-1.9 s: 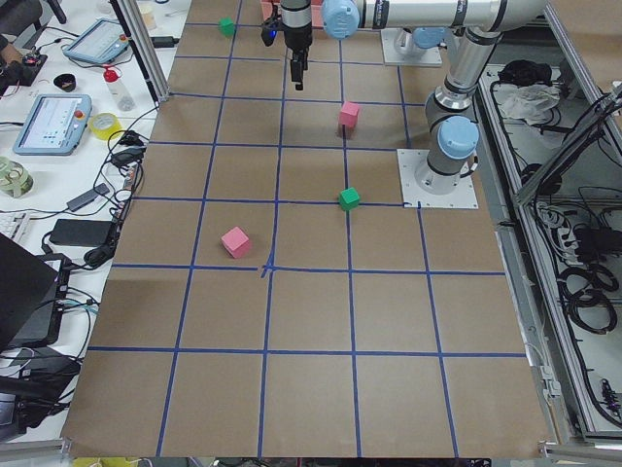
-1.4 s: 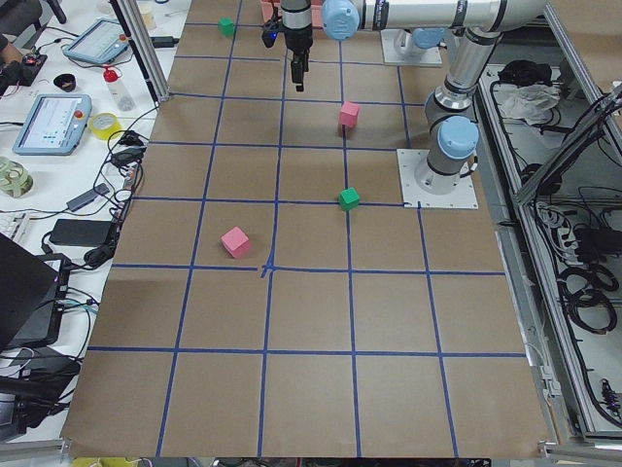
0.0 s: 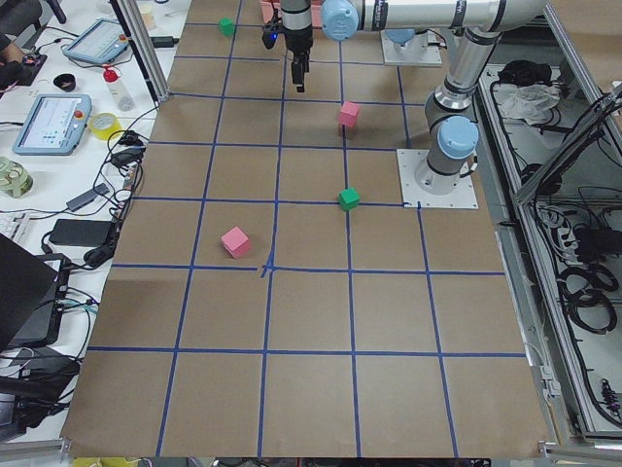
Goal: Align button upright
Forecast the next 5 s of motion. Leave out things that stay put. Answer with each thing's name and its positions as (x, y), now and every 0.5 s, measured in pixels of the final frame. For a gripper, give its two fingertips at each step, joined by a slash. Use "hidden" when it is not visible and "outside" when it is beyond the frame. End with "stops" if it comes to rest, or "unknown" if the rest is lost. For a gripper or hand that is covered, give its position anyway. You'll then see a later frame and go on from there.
robot's right gripper: outside outside outside outside (295, 1)/outside (292, 4)/outside (292, 5)/outside (293, 7)/outside stops

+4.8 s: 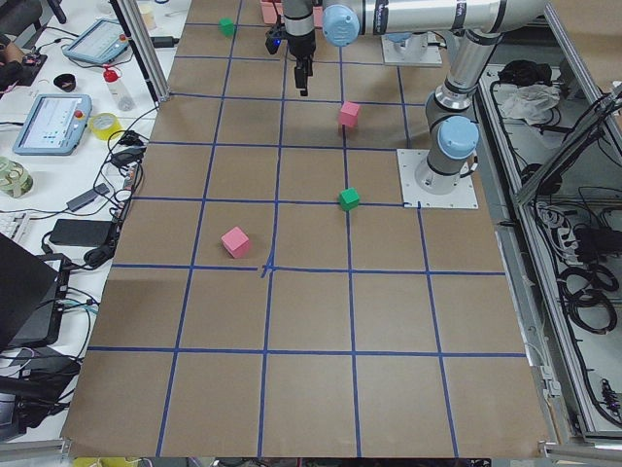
robot's right gripper: (296, 10)/outside (298, 9)/(299, 3) (297, 6)/(298, 1) outside outside (273, 13)/(273, 8) (274, 67)/(274, 61) (280, 92)/(280, 85) (281, 97)/(282, 90) stops

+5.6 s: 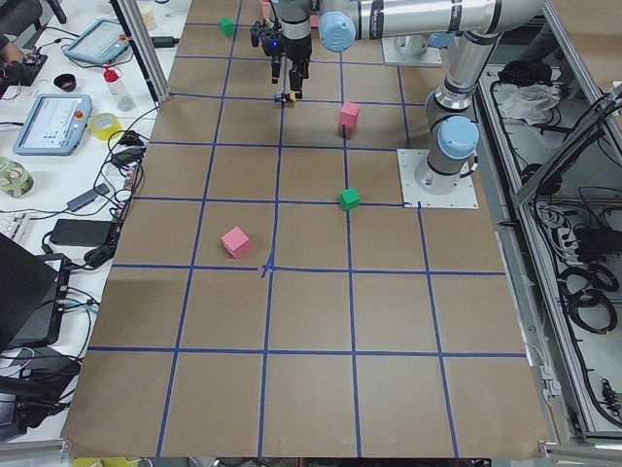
robot's left gripper: (299, 99)/(305, 81) (300, 101)/(305, 83) (299, 112)/(301, 93) (288, 122)/(290, 103) (286, 113)/(287, 95) (295, 105)/(293, 87) (292, 103)/(291, 85) (291, 105)/(291, 88) (290, 108)/(290, 91) (289, 106)/(289, 93) (289, 104)/(289, 97)
robot's right gripper: (275, 81)/(276, 67) (286, 23)/(285, 9) outside stops

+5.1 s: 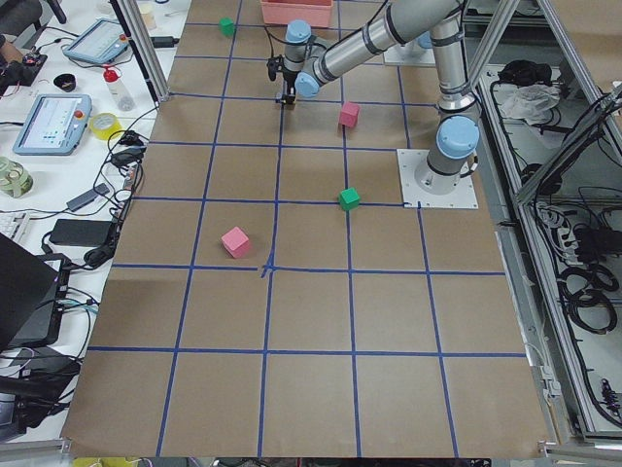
yellow-capped push button: (285, 98) (283, 89) hidden hidden hidden (293, 84) (294, 86) (295, 88) (297, 91) stops
robot's left gripper: (289, 103)/(289, 97) (289, 93)/(287, 86) (288, 83)/(283, 77) (291, 83)/(284, 80) (292, 83)/(284, 81) (297, 84)/(290, 84) (298, 85)/(290, 85) (299, 87)/(291, 87) (301, 89)/(289, 88) (304, 88)/(283, 87) (305, 95)/(283, 94)

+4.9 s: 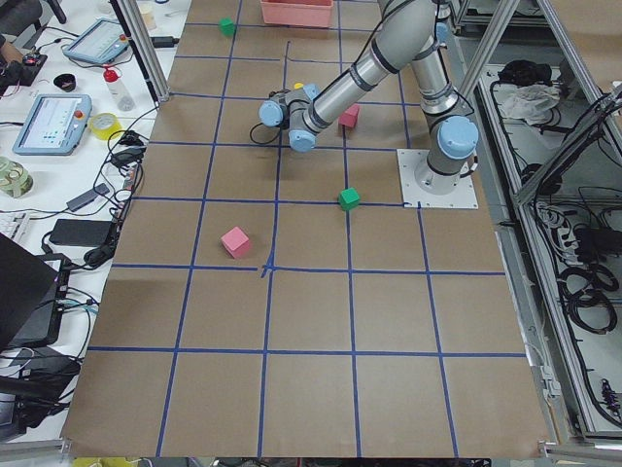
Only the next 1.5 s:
robot's left gripper: (305, 93)/(284, 92) (293, 106)/(271, 104) (271, 117)/(252, 102) (264, 102)/(258, 81)

